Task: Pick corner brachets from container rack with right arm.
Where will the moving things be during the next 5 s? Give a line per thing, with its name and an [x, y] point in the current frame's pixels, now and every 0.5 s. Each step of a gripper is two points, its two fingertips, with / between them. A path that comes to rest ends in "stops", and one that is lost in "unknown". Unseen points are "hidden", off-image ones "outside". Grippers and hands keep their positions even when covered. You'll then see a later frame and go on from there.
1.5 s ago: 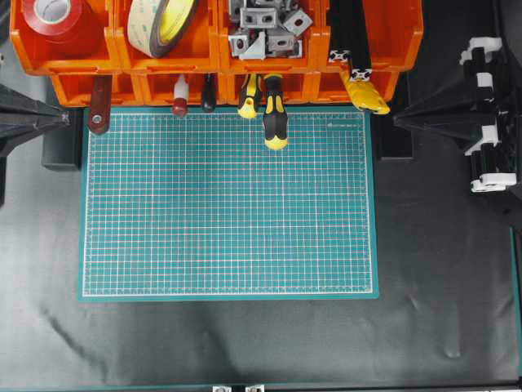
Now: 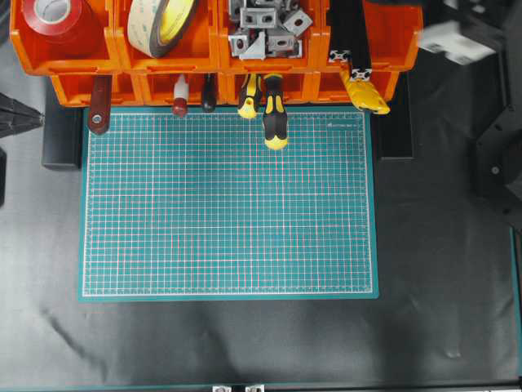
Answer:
robot's left gripper: [39, 108]/[38, 115] [52, 114]/[51, 121] [54, 117]/[53, 124] [54, 117]/[53, 124] [53, 114]/[53, 120] [54, 114]/[53, 120] [53, 113]/[52, 120] [53, 112]/[52, 119] [51, 111]/[50, 118] [43, 109]/[42, 115] [42, 109]/[41, 115]
robot's right gripper: outside [291, 10]/outside [276, 12]/outside [267, 19]/outside [259, 21]/outside [269, 25]/outside [269, 17]/outside [266, 7]/outside outside [283, 10]/outside [330, 200]/[325, 168]

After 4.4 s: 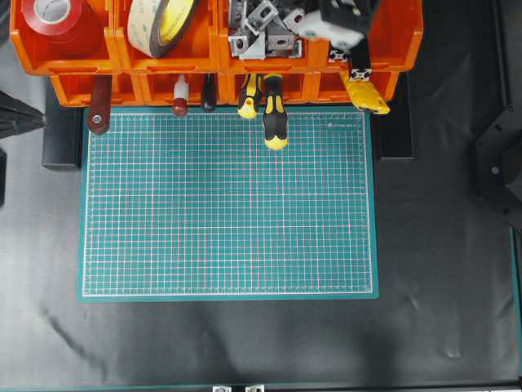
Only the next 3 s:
robot's left gripper: [43, 109]/[42, 115] [42, 108]/[41, 115] [34, 106]/[33, 112] [32, 103]/[31, 110] [28, 94]/[27, 101] [21, 92]/[20, 99] [20, 92]/[19, 98]
robot's right gripper: outside [331, 163]/[326, 131] [294, 263]/[290, 236] [257, 254]/[253, 231] [244, 249]/[240, 227] [240, 252]/[236, 229] [235, 264]/[226, 208]

